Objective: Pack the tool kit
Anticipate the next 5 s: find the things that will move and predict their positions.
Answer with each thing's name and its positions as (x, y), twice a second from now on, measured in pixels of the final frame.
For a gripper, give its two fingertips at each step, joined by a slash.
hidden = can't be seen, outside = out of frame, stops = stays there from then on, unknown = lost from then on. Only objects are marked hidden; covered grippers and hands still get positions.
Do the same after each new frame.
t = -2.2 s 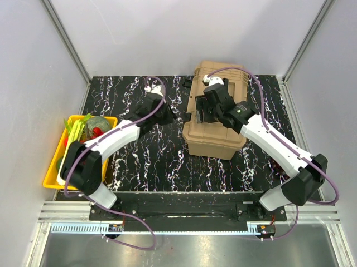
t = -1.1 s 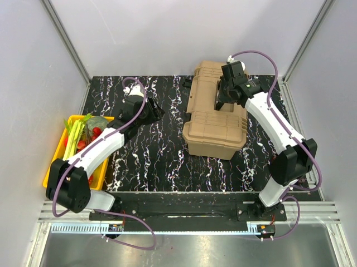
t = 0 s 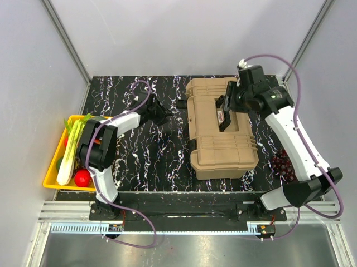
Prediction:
left gripper: (173, 114)/(168, 121) (177, 106)/(175, 116) (183, 102)/(180, 111) (184, 101)/(182, 110) (187, 99)/(185, 107) (187, 99)/(185, 106) (186, 97)/(184, 105) (186, 97)/(184, 105) (186, 98)/(183, 105) (185, 98)/(183, 105) (181, 99)/(177, 105)
right gripper: (225, 112)/(226, 98) (208, 101)/(204, 95) (196, 112)/(198, 102) (196, 112)/(198, 102) (197, 112)/(199, 103) (199, 114)/(200, 104) (200, 115)/(200, 106) (200, 115)/(200, 105) (199, 114)/(200, 105) (200, 114)/(200, 104) (209, 109)/(209, 99)

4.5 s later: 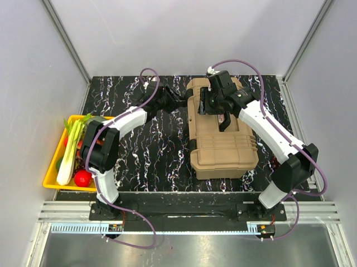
left gripper: (186, 98)/(183, 105) (182, 99)/(177, 105) (177, 99)/(172, 105) (180, 116)/(171, 120) (175, 108)/(165, 112) (175, 102)/(165, 105) (176, 104)/(165, 107) (179, 106)/(168, 107) (181, 105)/(170, 106) (184, 104)/(173, 105) (188, 105)/(177, 105)
right gripper: (199, 114)/(200, 105) (209, 109)/(208, 99) (218, 104)/(217, 94) (234, 109)/(232, 98) (235, 113)/(233, 101) (234, 116)/(233, 104) (235, 117)/(234, 104) (236, 117)/(235, 105) stops

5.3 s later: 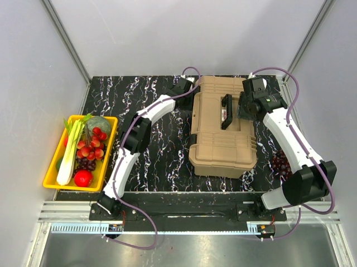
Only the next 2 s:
left gripper: (192, 108)/(182, 108) (174, 106)/(166, 110) (155, 104)/(150, 112) (136, 102)/(134, 114) (117, 110)/(117, 127)
right gripper: (238, 117)/(238, 105) (247, 114)/(251, 102) (257, 111)/(264, 98) (266, 108)/(277, 95) (277, 113)/(288, 102)

